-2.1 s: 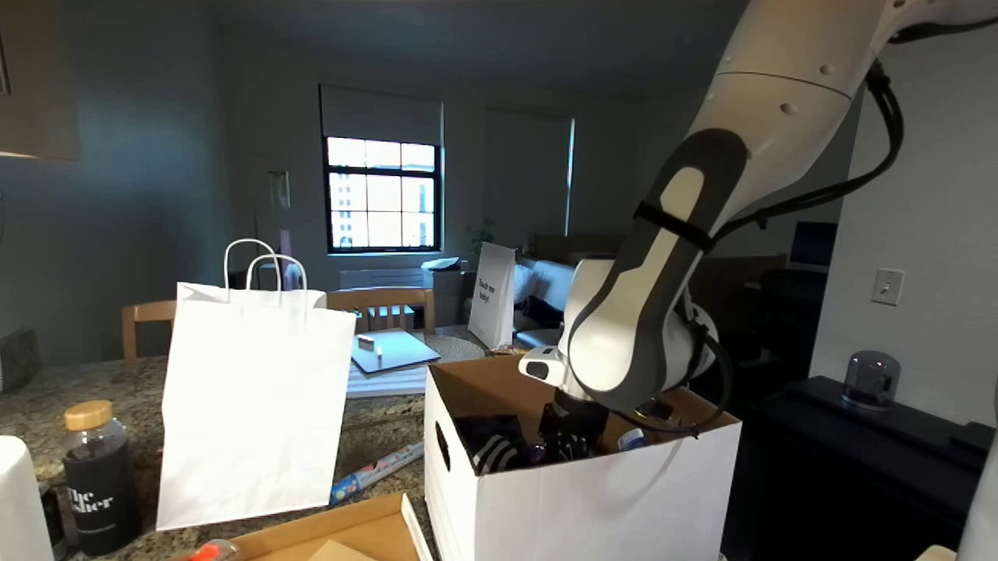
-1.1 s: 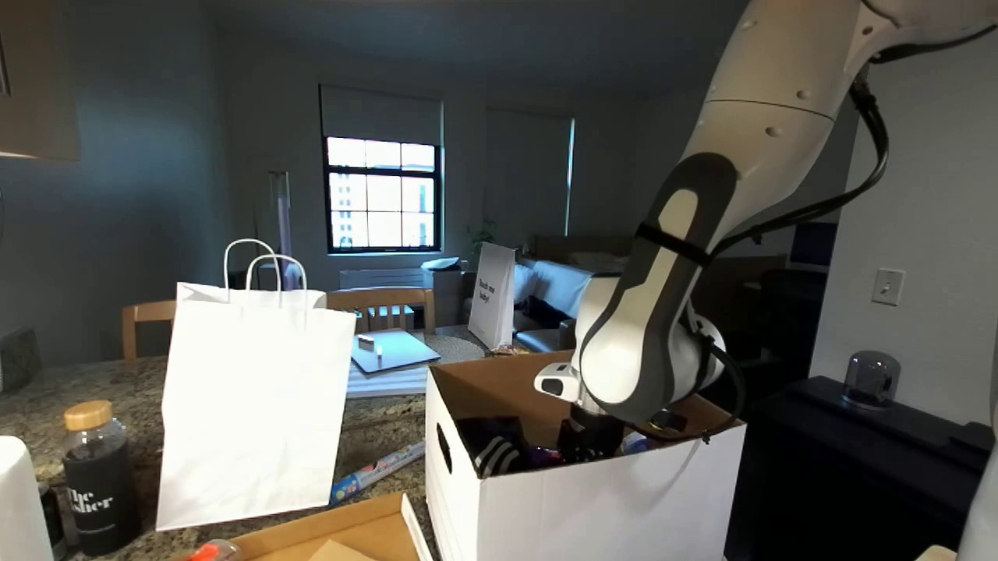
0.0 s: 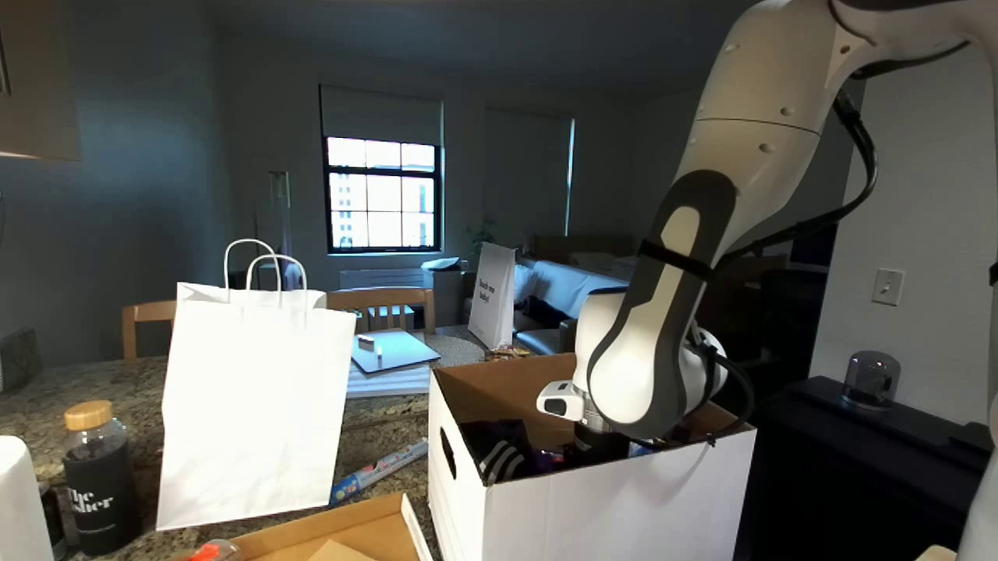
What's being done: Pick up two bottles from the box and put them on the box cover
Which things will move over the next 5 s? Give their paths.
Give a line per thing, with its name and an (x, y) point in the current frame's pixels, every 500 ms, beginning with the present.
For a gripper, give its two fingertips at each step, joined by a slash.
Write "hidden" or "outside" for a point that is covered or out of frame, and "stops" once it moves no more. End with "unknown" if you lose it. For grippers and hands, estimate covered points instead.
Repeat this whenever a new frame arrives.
clear plastic bottle with blue cap: (586, 474) (586, 474) (586, 471) (576, 448) (564, 404) (539, 360) (509, 324) (481, 291) (458, 276) (393, 316) (338, 394)
black garment with white stripes: (538, 463) (538, 463) (538, 463) (540, 461) (550, 451) (557, 437) stops
gripper: (581, 519)/(606, 550) (586, 518)/(608, 545) (594, 497)/(616, 521) (588, 445)/(608, 465) (576, 401)/(593, 417) (551, 352)/(563, 367) (518, 341)/(526, 357) (495, 308)/(498, 326) (481, 276)/(482, 294) (430, 324)/(435, 342) (347, 382)/(356, 405)

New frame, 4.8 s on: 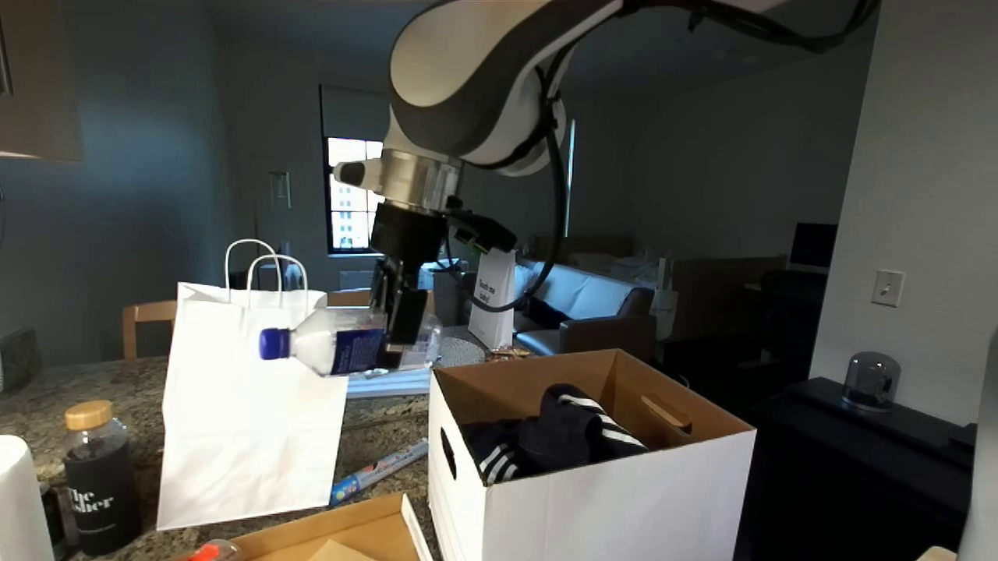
clear plastic bottle with blue cap: (354, 340) (315, 476) hidden hidden hidden hidden hidden hidden hidden hidden hidden
gripper: (377, 350)/(385, 370) (322, 456)/(333, 486) outside outside outside outside outside (298, 403)/(316, 450) (385, 314)/(396, 347) (458, 271)/(453, 300) (556, 277)/(540, 303)

